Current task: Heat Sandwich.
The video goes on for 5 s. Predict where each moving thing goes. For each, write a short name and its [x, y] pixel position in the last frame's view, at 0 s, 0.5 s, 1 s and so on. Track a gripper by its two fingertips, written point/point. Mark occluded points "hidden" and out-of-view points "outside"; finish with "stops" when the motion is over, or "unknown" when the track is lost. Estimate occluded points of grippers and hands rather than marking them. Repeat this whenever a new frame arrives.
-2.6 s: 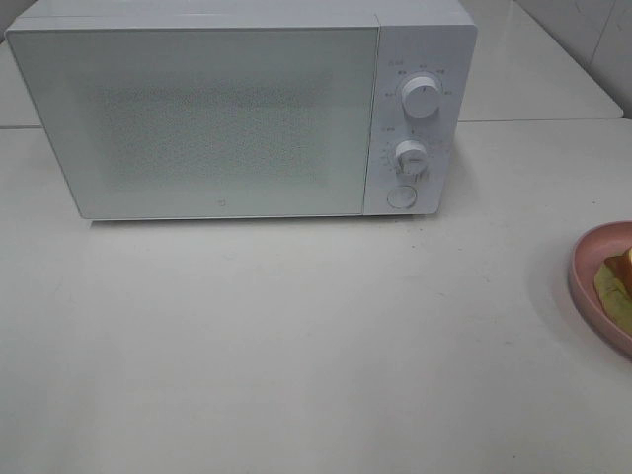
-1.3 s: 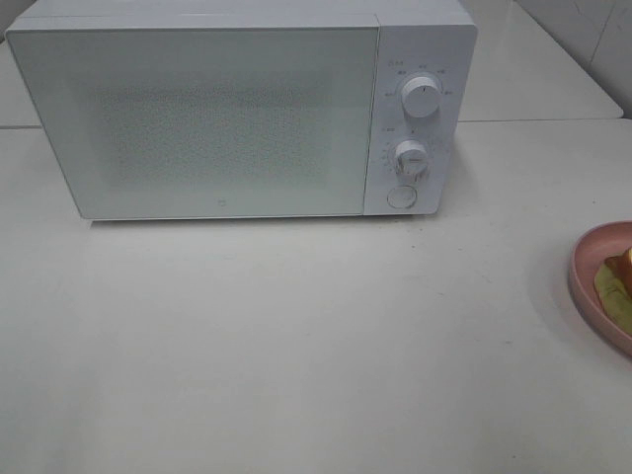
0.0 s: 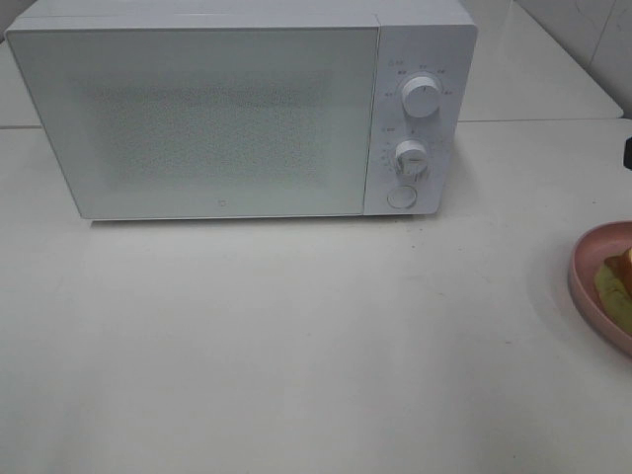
black robot gripper: outside outside outside [460, 190]/[468, 185] [430, 221]/[438, 218] [435, 201]/[442, 196] [452, 205]/[456, 207] [457, 226]/[458, 234] [444, 227]/[445, 234] [426, 214]/[427, 222] [408, 201]/[409, 209]

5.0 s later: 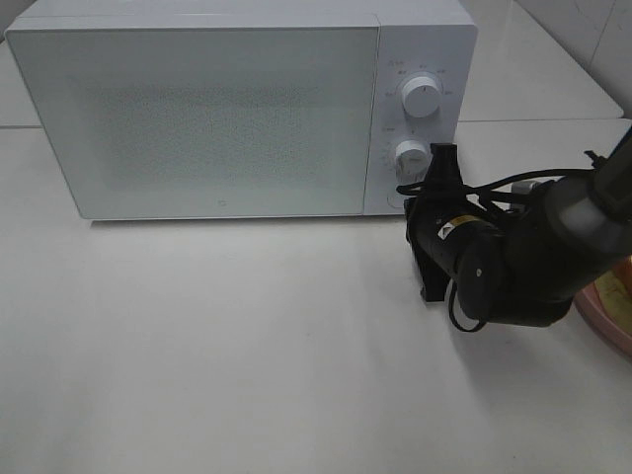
white microwave door: [205, 124] [205, 124] [205, 124] [201, 152] [138, 198] [109, 222] [105, 225] stops
black robot gripper: [408, 201]/[409, 209] [405, 198]/[406, 206] [402, 195]/[403, 203] [398, 195]/[399, 202] [398, 195]/[399, 202] [397, 192]/[398, 200] [397, 196]/[398, 203] [399, 224]/[402, 231] [415, 263]/[415, 275] [451, 269]/[453, 281] [486, 276]/[491, 287]

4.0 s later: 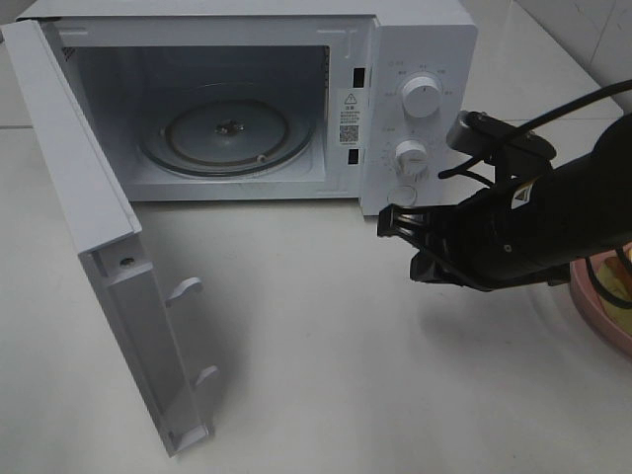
pink plate with sandwich: [630, 291] [630, 291] [630, 291] [630, 291] [630, 291] [630, 291] [630, 291] [630, 291] [630, 291] [630, 289] [630, 278]
black robot gripper: [415, 263]/[415, 275] [451, 269]/[453, 281] [486, 276]/[491, 287] [545, 280]/[553, 291] [547, 294]/[590, 276] [543, 322]/[622, 296] [562, 322]/[615, 300] [580, 323]/[608, 303] [586, 323]/[602, 308] [588, 323]/[599, 311] [591, 318]/[600, 306]

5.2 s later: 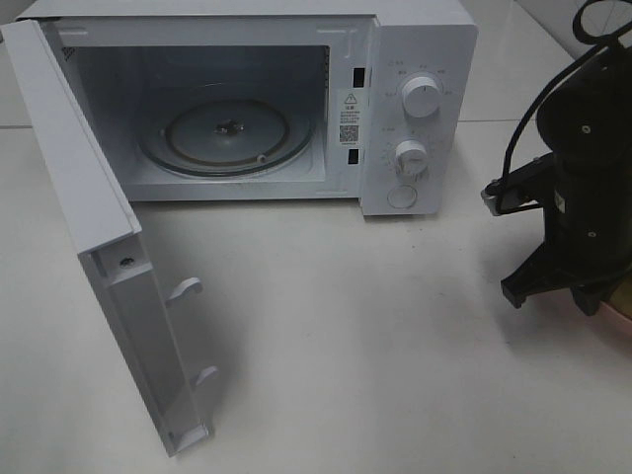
pink plate with sandwich: [630, 275] [630, 280] [630, 280] [605, 267] [574, 257] [527, 259] [456, 258] [394, 257] [363, 256] [327, 249] [295, 226]
black robot gripper: [590, 314]/[599, 302] [599, 336]/[610, 323] [587, 349]/[599, 336] [568, 341]/[577, 327] [550, 336]/[556, 320] [531, 336]/[535, 317] [494, 328]/[498, 309] [460, 320]/[463, 302] [434, 313]/[437, 296] [401, 301]/[404, 284] [358, 275]/[360, 260]

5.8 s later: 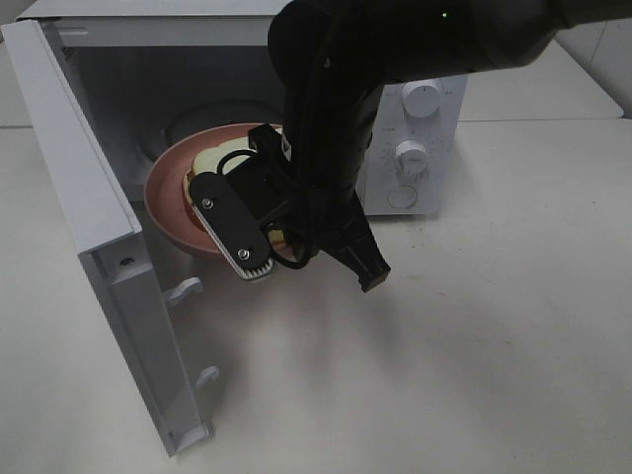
pink plate with sandwich: [246, 191] [223, 172] [216, 152] [222, 138] [225, 130] [228, 131] stops
black robot gripper: [290, 235]/[292, 222] [257, 215]/[259, 203] [240, 194]/[242, 182] [241, 179]/[243, 168] [244, 171]/[246, 160] [246, 172]/[248, 161] [246, 181]/[247, 159] [246, 192]/[247, 155] [246, 192]/[247, 154] [256, 203]/[259, 164] [289, 228]/[295, 186]

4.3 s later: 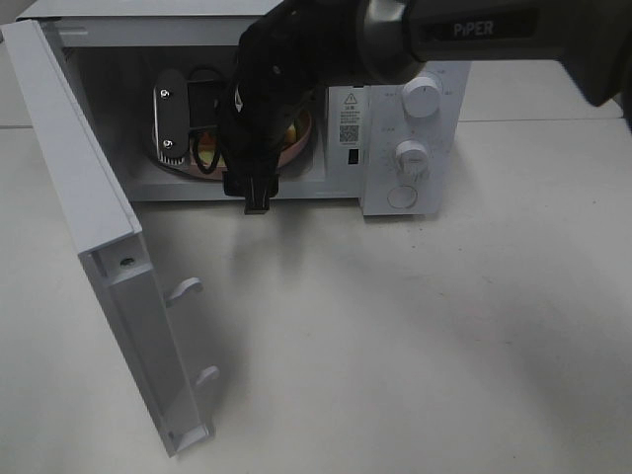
black robot gripper: [247, 193]/[248, 154] [271, 219]/[275, 178] [318, 241]/[325, 198] [377, 263]/[390, 218] [484, 284]/[513, 236] [548, 296]/[587, 247] outside outside outside outside outside

